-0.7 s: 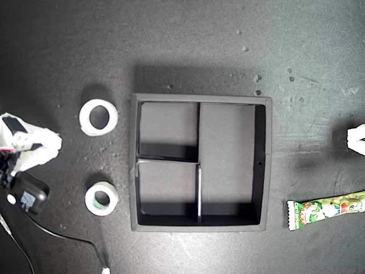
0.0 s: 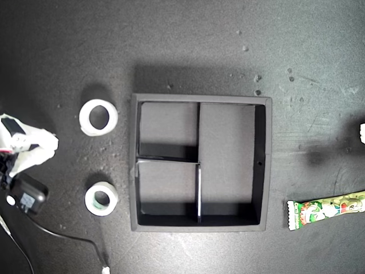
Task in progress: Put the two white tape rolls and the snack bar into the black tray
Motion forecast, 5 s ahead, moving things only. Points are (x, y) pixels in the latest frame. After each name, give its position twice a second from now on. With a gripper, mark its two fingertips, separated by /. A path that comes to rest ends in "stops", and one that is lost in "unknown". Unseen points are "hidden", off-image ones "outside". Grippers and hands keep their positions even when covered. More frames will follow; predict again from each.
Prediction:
white tape roll: (99, 118) (99, 118) (99, 118) (99, 118) (99, 118) (97, 114) (94, 105) (91, 96) (154, 123) (179, 122) (178, 113)
green wrapped snack bar: (347, 205) (347, 205) (347, 205) (347, 205) (347, 205) (347, 205) (347, 205) (347, 205) (345, 202) (339, 190) (307, 155)
robot's left gripper: (48, 147)/(48, 147) (48, 147)/(48, 147) (50, 126)/(50, 125) (71, 121)/(71, 119) (85, 125)/(95, 100) (84, 133)/(95, 115) (82, 140)/(91, 127) (87, 117)/(89, 114) (154, 142)/(156, 140) (163, 142)/(165, 140) (152, 113)/(162, 99)
robot's right gripper: outside outside outside (335, 125)/(335, 125) (338, 104)/(338, 104) (349, 126)/(349, 126) (310, 151)/(308, 148) (332, 229)/(323, 206) (343, 222)/(341, 198) (334, 201)/(335, 199) (313, 130)/(313, 128)

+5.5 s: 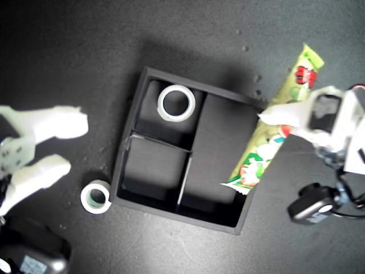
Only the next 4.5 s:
white tape roll with green core: (97, 197) (97, 197) (94, 196) (101, 193) (115, 189) (130, 184) (144, 178) (159, 173) (168, 170) (168, 170)
green wrapped snack bar: (275, 121) (255, 129) (226, 142) (214, 147) stops
robot's left gripper: (68, 162)/(76, 141) (79, 212)/(86, 198) (88, 221)/(95, 209) (89, 204)/(92, 198) (77, 190)/(79, 188) (130, 189)/(131, 187) (151, 184)/(158, 176) (127, 183)/(131, 177) (36, 148)/(36, 148) (47, 144)/(47, 144)
robot's right gripper: (266, 126)/(265, 125) (243, 137)/(241, 136) (250, 138)/(217, 122) (343, 219)/(343, 215) outside outside (346, 167)/(346, 167) (355, 159)/(355, 159) (350, 150)/(350, 150) outside

